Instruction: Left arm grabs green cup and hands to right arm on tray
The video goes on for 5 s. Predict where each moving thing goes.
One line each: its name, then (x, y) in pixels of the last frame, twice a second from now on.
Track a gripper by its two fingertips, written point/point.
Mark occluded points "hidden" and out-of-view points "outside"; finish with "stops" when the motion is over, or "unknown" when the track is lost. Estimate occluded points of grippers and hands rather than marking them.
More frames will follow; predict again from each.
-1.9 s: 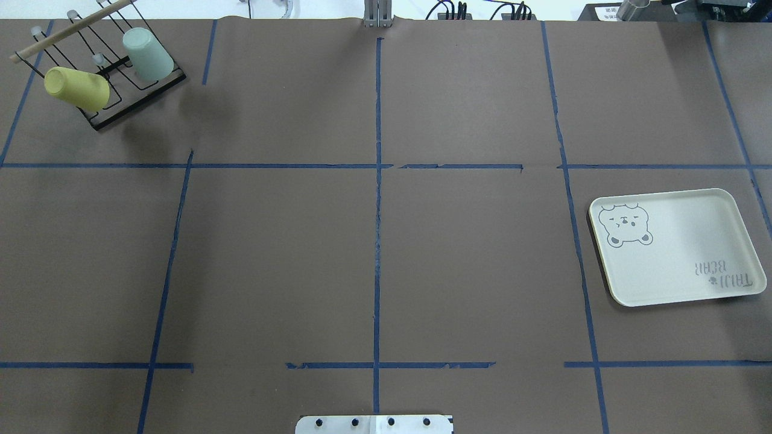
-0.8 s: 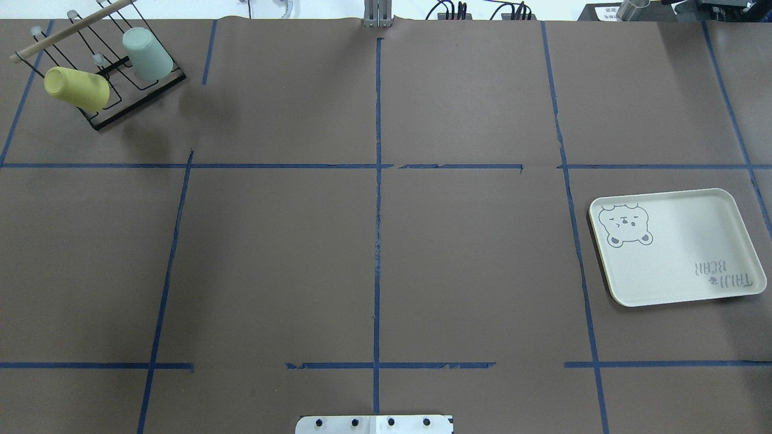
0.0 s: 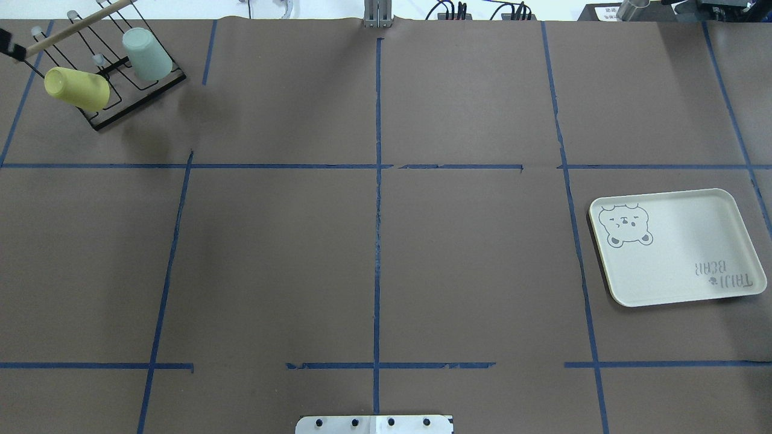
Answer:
pale green cup: (148, 54) (148, 54) (148, 54) (148, 54) (146, 53) (138, 47) (127, 32) (119, 17) (127, 19) (178, 62) (249, 121)
robot's left gripper: (16, 48)/(64, 57) (98, 48)/(145, 58) (117, 47)/(161, 55) (122, 46)/(166, 54) (122, 47)/(164, 54) (129, 47)/(160, 52) (120, 27)/(151, 32) (100, 9)/(131, 8) (131, 37)/(160, 27) (196, 87)/(220, 71) (248, 135)/(268, 113)
robot's right gripper: outside outside outside outside outside outside outside outside outside (768, 169)/outside (691, 156)/(714, 170)

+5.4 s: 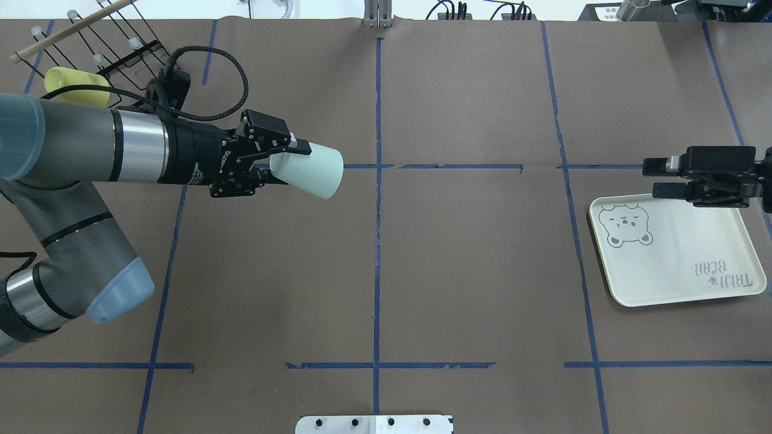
pale green cup: (306, 169) (332, 198) (360, 229) (385, 253) (391, 250) (393, 250) stops
robot's left gripper: (290, 176)/(309, 150) (322, 212)/(336, 183) (346, 239)/(354, 210) (371, 264)/(376, 236) (377, 261)/(383, 232) (379, 260)/(385, 232) (379, 260)/(385, 231) (379, 259)/(384, 231) (379, 259)/(384, 230) (377, 260)/(383, 226) (369, 241)/(375, 199)
robot's right gripper: (641, 167)/(651, 188) (599, 174)/(591, 204) (532, 188)/(512, 221) (484, 190)/(467, 224) (448, 195)/(440, 229) (435, 217)/(429, 250) (422, 215)/(418, 248) (396, 215)/(398, 243) (391, 227)/(391, 233) stops

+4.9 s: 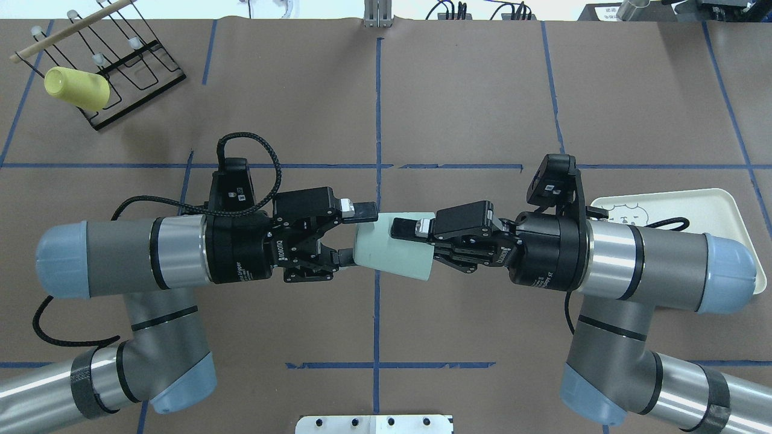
pale green cup: (394, 245) (398, 245) (405, 240) (476, 193) (572, 189) (680, 189) (740, 202) (750, 210) (716, 224) (699, 229) (692, 228)
robot's left gripper: (371, 254)/(378, 212) (352, 183)/(358, 138) (304, 125)/(320, 82) (236, 116)/(272, 89) (132, 120)/(185, 120) outside/(25, 144) outside outside outside stops
robot's right gripper: (391, 228)/(391, 230) (393, 228)/(393, 230) (404, 210)/(404, 211) (457, 178)/(459, 179) (541, 183)/(543, 184) (648, 187)/(650, 187) (728, 203)/(730, 202) (734, 211)/(736, 211) (693, 224)/(696, 224) (667, 230)/(683, 229) (688, 218)/(733, 213)

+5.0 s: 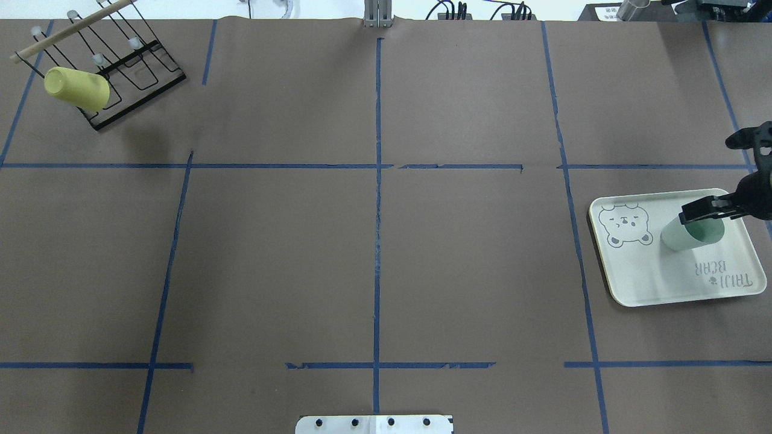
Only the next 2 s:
robot's right gripper: (687, 219)/(732, 213) outside outside outside outside

